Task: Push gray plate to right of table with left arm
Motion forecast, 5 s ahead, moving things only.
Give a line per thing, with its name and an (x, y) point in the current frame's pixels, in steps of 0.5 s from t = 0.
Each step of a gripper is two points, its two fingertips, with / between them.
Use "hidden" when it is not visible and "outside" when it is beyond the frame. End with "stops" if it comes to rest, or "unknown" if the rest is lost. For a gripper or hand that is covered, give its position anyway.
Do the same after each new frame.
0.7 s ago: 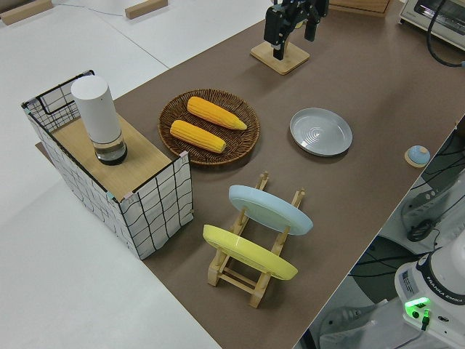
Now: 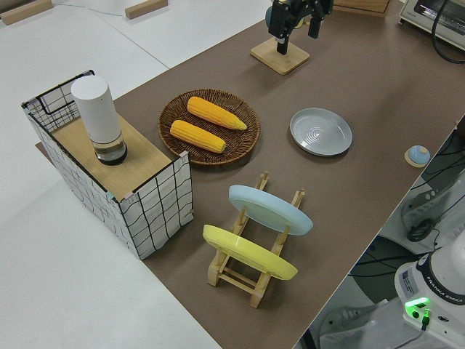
gray plate: (321, 132) (321, 132) (321, 132) (321, 132) (321, 132) (321, 132) (321, 132) (321, 131) (321, 131) (326, 127) (336, 118)
black robot gripper: (282, 53)/(313, 37) (283, 63)/(312, 46) (284, 73)/(311, 56) (289, 94)/(315, 77) (297, 123)/(321, 106) (300, 140)/(321, 122) (300, 152)/(319, 134) (302, 153)/(315, 139) (303, 152)/(311, 144) (310, 147)/(315, 142) (323, 138)/(327, 134)

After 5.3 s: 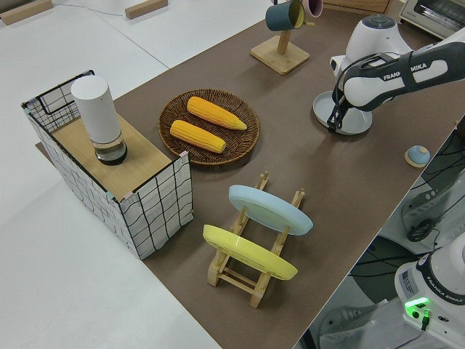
gray plate: (342, 113) (352, 99) (362, 85) (369, 75) (370, 73) (372, 70) stops
black robot gripper: (332, 132)/(335, 128) (344, 118)/(346, 114) (355, 104)/(357, 100) (363, 95)/(366, 89) (365, 95)/(370, 85) (366, 95)/(374, 80) (361, 90)/(371, 73) (350, 82)/(362, 65) (339, 74)/(354, 57) (322, 64)/(341, 49) (307, 58)/(329, 43)

